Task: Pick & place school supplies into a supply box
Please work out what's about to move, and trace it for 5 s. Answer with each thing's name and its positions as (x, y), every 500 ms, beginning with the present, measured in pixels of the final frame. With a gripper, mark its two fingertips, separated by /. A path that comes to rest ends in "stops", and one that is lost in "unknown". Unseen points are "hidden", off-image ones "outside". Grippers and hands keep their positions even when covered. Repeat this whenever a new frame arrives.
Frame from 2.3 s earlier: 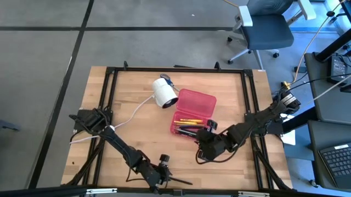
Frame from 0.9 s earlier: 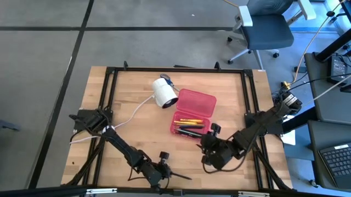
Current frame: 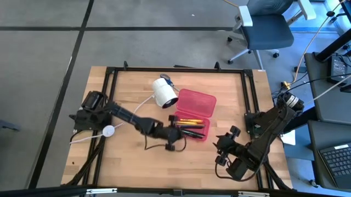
pink plastic supply box: (193, 114) (193, 114) (193, 114) (193, 114) (193, 114) (193, 114) (193, 117) (189, 124) (186, 131) (184, 136) (184, 137)
black pen: (191, 133) (192, 133) (192, 134) (191, 134) (191, 135) (191, 135) (190, 138) (188, 145) (185, 152) (184, 157) (183, 158)
robot's left gripper: (182, 133)/(182, 134) (182, 128)/(182, 128) (181, 129)/(181, 131) (182, 127)/(182, 130) (183, 133)/(182, 136) (181, 134)/(181, 136) (181, 134)/(180, 136) (179, 139)/(179, 139) (174, 155)/(174, 155) (171, 161)/(171, 161) (171, 161)/(171, 161)
robot's right gripper: (214, 143)/(217, 137) (215, 142)/(218, 136) (215, 142)/(218, 135) (215, 142)/(218, 135) (215, 142)/(218, 136) (215, 146)/(218, 140) (215, 146)/(218, 140) (215, 142)/(219, 136) (214, 141)/(218, 136) (212, 137)/(215, 132) (212, 122)/(215, 118)

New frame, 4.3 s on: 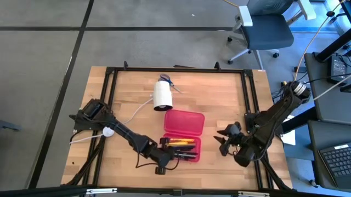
pink plastic supply box: (184, 136) (184, 137) (184, 137) (184, 137) (184, 137) (184, 139) (184, 141) stops
robot's left gripper: (172, 159)/(172, 159) (171, 161)/(171, 161) (171, 161)/(171, 161) (171, 161)/(171, 161) (171, 161)/(171, 161) (171, 160)/(171, 160) (172, 158)/(172, 158) (173, 156)/(173, 156) (174, 154)/(173, 156) (177, 156)/(176, 160) (171, 175)/(169, 178)
robot's right gripper: (214, 137)/(218, 132) (211, 131)/(213, 126) (212, 118)/(216, 115) (206, 112)/(208, 108) (203, 115)/(204, 111) (201, 119)/(201, 115) (200, 127)/(200, 123) (201, 135)/(200, 130) stops

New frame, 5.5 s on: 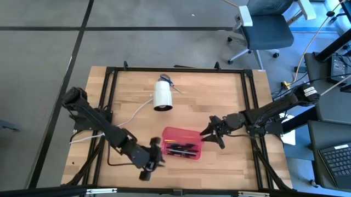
robot's left gripper: (165, 164)/(164, 167) (168, 151)/(168, 154) (169, 146)/(169, 148) (170, 150)/(170, 152) (169, 148)/(170, 149) (167, 149)/(168, 150) (164, 146)/(164, 148) (158, 136)/(157, 138) (143, 111)/(142, 113) (134, 100)/(134, 102) (133, 96)/(133, 98)
robot's right gripper: (201, 140)/(200, 135) (198, 149)/(197, 144) (192, 153)/(192, 147) (191, 149)/(191, 143) (192, 151)/(192, 145) (193, 151)/(193, 145) (206, 153)/(203, 146) (214, 147)/(211, 140) (218, 131)/(215, 125) (222, 128)/(219, 122) (225, 126)/(221, 120)

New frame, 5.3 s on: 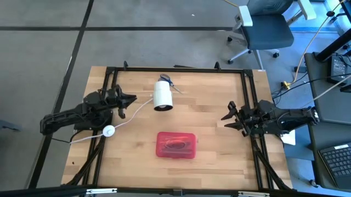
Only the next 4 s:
robot's right gripper: (224, 126)/(221, 120) (221, 119)/(220, 112) (219, 110)/(220, 104) stops

